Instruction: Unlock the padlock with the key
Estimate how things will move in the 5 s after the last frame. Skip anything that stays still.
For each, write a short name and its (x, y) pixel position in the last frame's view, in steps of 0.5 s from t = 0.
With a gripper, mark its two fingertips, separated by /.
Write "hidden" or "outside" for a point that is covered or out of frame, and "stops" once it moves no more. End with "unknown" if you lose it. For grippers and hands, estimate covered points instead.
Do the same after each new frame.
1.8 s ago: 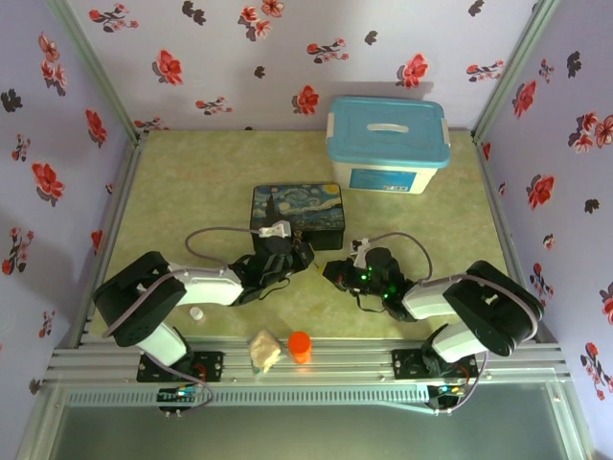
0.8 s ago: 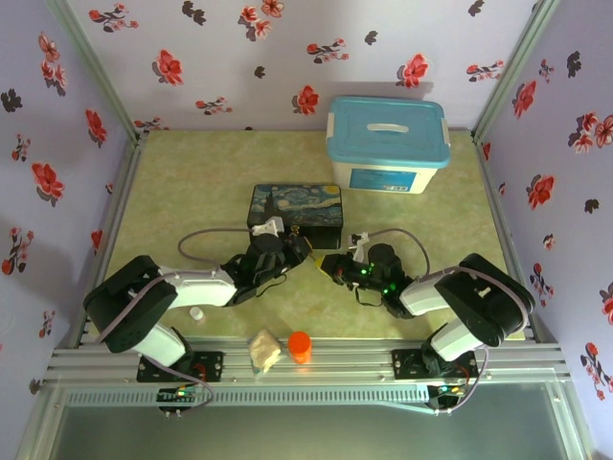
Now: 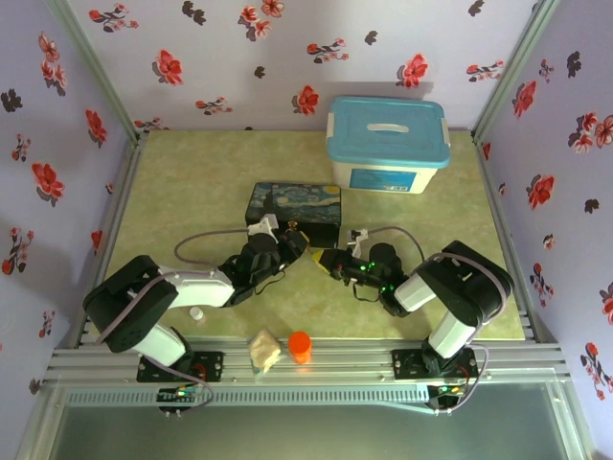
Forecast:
Starry Night tin box: (294, 215) (293, 214) (292, 214) (295, 212) (293, 214) (297, 218) (302, 222) stops
brass padlock: (300, 238) (300, 234) (300, 230) (304, 227) (301, 234) (305, 242) (307, 249) (307, 251) (307, 254) (306, 257) (306, 260)
small metal key: (311, 252) (312, 248) (312, 243) (314, 241) (312, 247) (315, 255) (316, 263) (316, 266) (316, 268) stops
robot's left gripper: (306, 239)/(308, 237) (306, 234)/(307, 232) (307, 231)/(309, 229) (311, 229)/(312, 228) (308, 234)/(309, 232) (310, 242)/(312, 241) (313, 251)/(315, 249) (314, 252)/(315, 250) (312, 253)/(314, 252) (310, 252)/(312, 250) (313, 257)/(315, 256)
robot's right gripper: (315, 256)/(315, 256) (315, 251)/(315, 251) (314, 247)/(314, 247) (314, 242)/(314, 242) (313, 245)/(313, 245) (317, 253)/(321, 258) (326, 276)/(335, 269) (323, 270)/(328, 264) (317, 264)/(320, 261) (317, 262)/(317, 262) (318, 270)/(319, 269)

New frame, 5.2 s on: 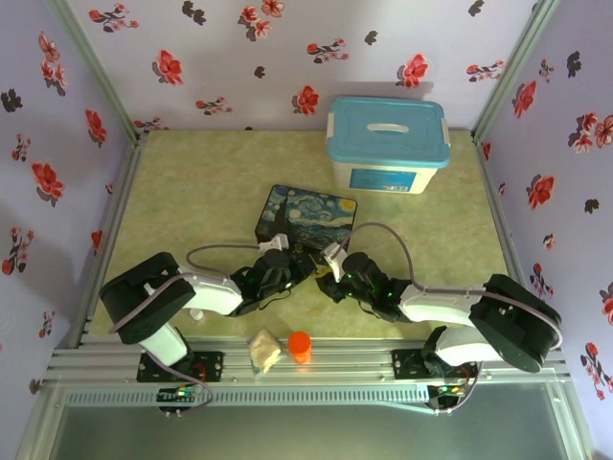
robot's left gripper: (312, 263)/(314, 261) (310, 265)/(312, 264) (304, 266)/(310, 264) (299, 268)/(305, 267) (297, 268)/(304, 268) (292, 272)/(301, 272) (292, 275)/(298, 276) (290, 273)/(300, 275) (296, 274)/(301, 275) (298, 276)/(306, 278) (284, 256)/(319, 260)
robot's right gripper: (319, 275)/(324, 271) (332, 260)/(340, 256) (343, 255)/(351, 252) (345, 255)/(352, 252) (346, 253)/(354, 251) (346, 253)/(354, 251) (347, 255)/(354, 254) (348, 256)/(354, 255) (348, 257)/(354, 256) (349, 257)/(356, 255) (338, 259)/(359, 257)

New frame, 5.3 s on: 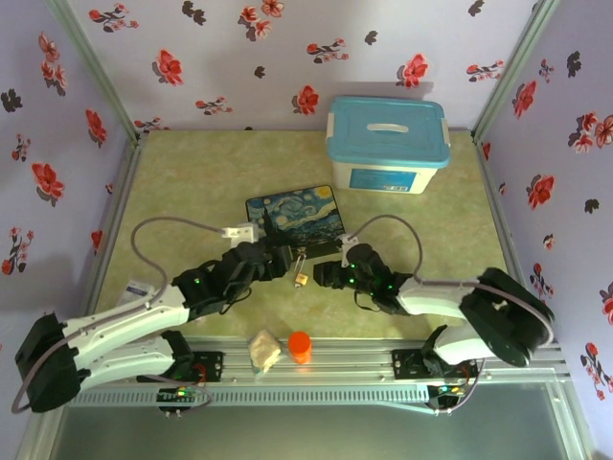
Starry Night tin box: (296, 224) (296, 224) (296, 224) (298, 223) (302, 220) (304, 215) (302, 214) (302, 214) (300, 211) (296, 206) (293, 201)
brass padlock: (301, 271) (301, 271) (304, 271) (308, 269) (309, 264) (309, 256) (315, 246) (329, 243) (342, 250) (353, 260) (363, 270)
small metal key: (298, 286) hidden hidden hidden hidden hidden hidden hidden hidden hidden (355, 282)
robot's left gripper: (252, 253)/(285, 250) (243, 259)/(275, 254) (242, 259)/(274, 254) (232, 251)/(264, 245) (245, 230)/(274, 228) (253, 223)/(276, 223) (254, 221)/(275, 223) (254, 221)/(275, 224) (246, 219)/(270, 220) (238, 206)/(264, 204) (230, 187)/(260, 185)
robot's right gripper: (316, 268)/(331, 265) (297, 277)/(311, 273) (302, 277)/(310, 275) (307, 276)/(311, 275) (305, 270)/(307, 271) (300, 258)/(302, 260) (308, 245)/(309, 247) (327, 239)/(328, 241) (333, 243)/(335, 245) (340, 269)/(343, 270) (353, 274)/(358, 275)

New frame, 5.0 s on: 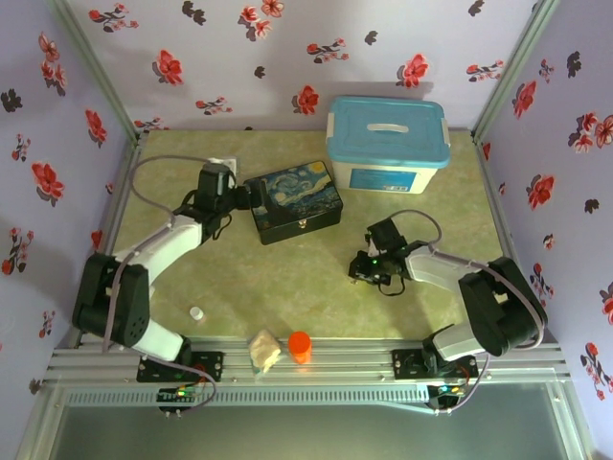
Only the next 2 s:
robot's left gripper: (230, 188)/(260, 185) (217, 188)/(248, 185) (166, 217)/(203, 211) (153, 227)/(187, 219) (159, 221)/(192, 213)
robot's right gripper: (353, 274)/(357, 275) (366, 271)/(378, 274) (388, 220)/(423, 226) (424, 227)/(457, 237) (416, 211)/(448, 218)

